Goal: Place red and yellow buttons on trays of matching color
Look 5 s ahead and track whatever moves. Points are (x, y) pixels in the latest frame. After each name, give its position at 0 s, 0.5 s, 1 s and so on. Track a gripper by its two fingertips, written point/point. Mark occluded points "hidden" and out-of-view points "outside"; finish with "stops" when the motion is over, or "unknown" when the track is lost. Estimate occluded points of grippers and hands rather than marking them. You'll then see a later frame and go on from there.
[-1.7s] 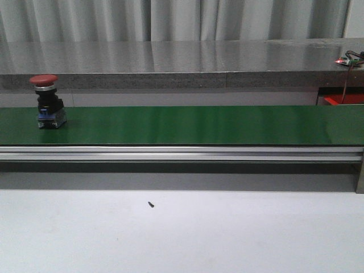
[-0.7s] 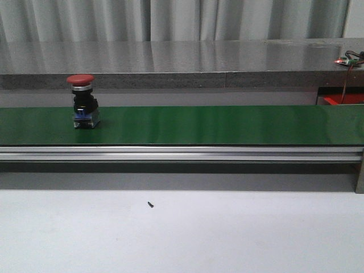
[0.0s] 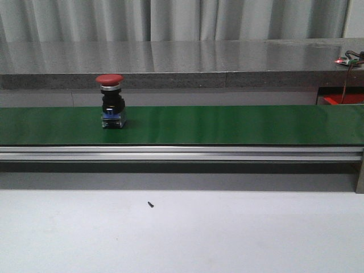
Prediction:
red mushroom push button: (111, 101) (132, 101) (152, 101) (170, 101) (188, 100) (207, 100) (263, 84) (363, 50) hidden hidden hidden
red mushroom push button: hidden hidden hidden (0, 119) (6, 115) (15, 109) (33, 109) (52, 109) (71, 108) (91, 108) (110, 108)
robot's right gripper: outside outside outside (285, 41)/(305, 44) (188, 48)/(215, 51) (195, 89)/(218, 86) (215, 85)/(233, 82) (358, 39)/outside outside outside outside

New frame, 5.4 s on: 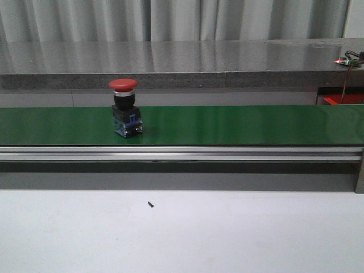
red mushroom push button: (126, 108) (146, 108) (166, 108) (186, 108) (205, 107) (224, 107) (292, 47) hidden hidden hidden hidden
robot's right gripper: outside (346, 44)/outside (231, 32)/(259, 38) (177, 49)/(212, 56) (190, 85)/(223, 85) (207, 102)/(224, 100) (268, 44)/(287, 44) outside outside outside outside

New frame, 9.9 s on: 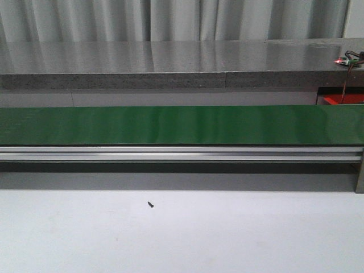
red mushroom push button: hidden hidden hidden hidden hidden hidden hidden hidden hidden (1, 109) (10, 107)

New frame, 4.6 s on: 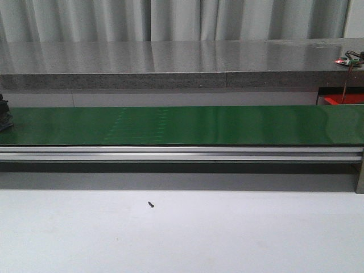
red mushroom push button: (1, 109) (12, 107) (24, 105) (39, 105) (54, 105) (74, 105) (93, 105) (113, 105) (130, 105) (145, 104) (164, 104)
robot's right gripper: outside outside outside outside outside outside outside outside outside outside (211, 33)/(241, 32)

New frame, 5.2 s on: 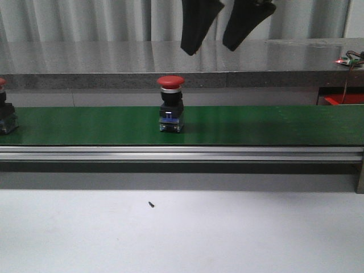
red mushroom push button: (171, 104) (222, 83) (272, 62) (323, 42) hidden hidden hidden hidden hidden hidden hidden
red push button with yellow clip: (2, 107) (21, 107) (40, 107) (59, 106) (78, 106) (97, 106) (118, 106) (138, 106) (159, 106) (182, 106) (203, 106)
robot's right gripper: (196, 49)/(229, 48) (186, 84)/(217, 81) (202, 97)/(219, 94) (308, 36)/(327, 37) outside outside outside outside outside outside (282, 8)/(311, 14)

